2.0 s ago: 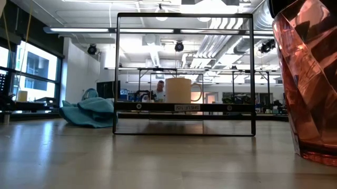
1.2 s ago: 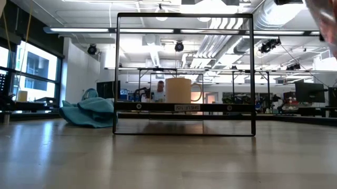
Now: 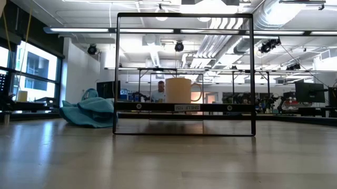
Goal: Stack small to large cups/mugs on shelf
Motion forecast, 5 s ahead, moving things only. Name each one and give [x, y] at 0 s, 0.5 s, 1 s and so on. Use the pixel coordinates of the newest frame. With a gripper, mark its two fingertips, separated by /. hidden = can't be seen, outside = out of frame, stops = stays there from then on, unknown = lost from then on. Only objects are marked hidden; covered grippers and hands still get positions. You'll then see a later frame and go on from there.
red translucent faceted cup: hidden [200, 7] [190, 24] [186, 54] [182, 65] [183, 70] [183, 77] stops
robot's right gripper: outside outside [200, 25]/[200, 25] [193, 48]/[193, 48] [188, 58]/[188, 58] [188, 63]/[188, 63] [188, 67]/[188, 67] [188, 70]/[188, 70] stops

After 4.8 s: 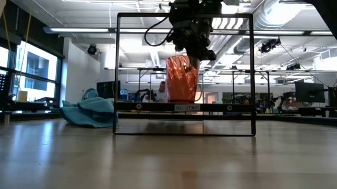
robot's right gripper: [187, 71]/[187, 71] [187, 71]/[188, 72] [184, 69]/[187, 71] [178, 52]/[182, 56] [189, 15]/[190, 23] outside outside outside outside outside outside

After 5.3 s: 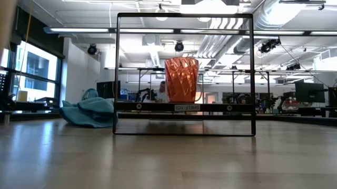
tall yellow cup: [4, 22] [80, 18] [139, 5] [171, 4] [179, 11] [179, 18] [179, 20] [179, 22] [180, 28] [182, 40] [184, 53]
robot's left gripper: [12, 25]/[11, 24] outside outside outside [168, 1]/[168, 1] [167, 16]/[167, 16] [169, 19]/[169, 19] [169, 19]/[169, 19] [173, 25]/[173, 25] [173, 35]/[173, 35] [176, 46]/[176, 46]

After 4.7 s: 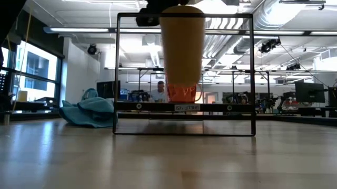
tall yellow cup: [183, 46] [185, 57] [185, 59] [184, 60] [184, 62] [185, 60] [185, 60] [185, 59] [184, 58] [184, 59] [183, 62]
robot's left gripper: [175, 41]/[175, 41] [178, 50]/[178, 50] [178, 53]/[178, 53] [177, 53]/[177, 53] [176, 57]/[176, 57] [174, 58]/[175, 58] [173, 60]/[175, 58] [175, 58]/[175, 57] [180, 49]/[180, 49] [177, 49]/[178, 49] [175, 55]/[176, 54]

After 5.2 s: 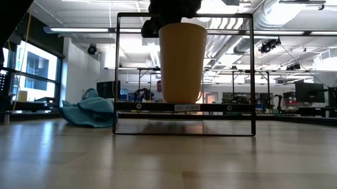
robot's left gripper: [175, 55]/[176, 54] [178, 54]/[180, 52] [176, 56]/[182, 51] [176, 56]/[181, 51] [175, 43]/[180, 38] [173, 5]/outside outside outside outside outside outside

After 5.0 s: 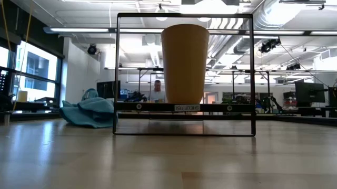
robot's left gripper: outside outside outside outside [84, 23]/[78, 15] [84, 21]/[78, 14] [84, 21]/[79, 16] [87, 27]/[84, 23] [88, 43]/[84, 39] stops
robot's right gripper: outside outside outside/[259, 3] [261, 9]/[259, 12] [258, 28]/[255, 30] [254, 30]/[252, 32] [254, 32]/[252, 34] [253, 36]/[251, 37] [251, 51]/[249, 52] [257, 64]/[254, 66] [257, 68]/[254, 70]

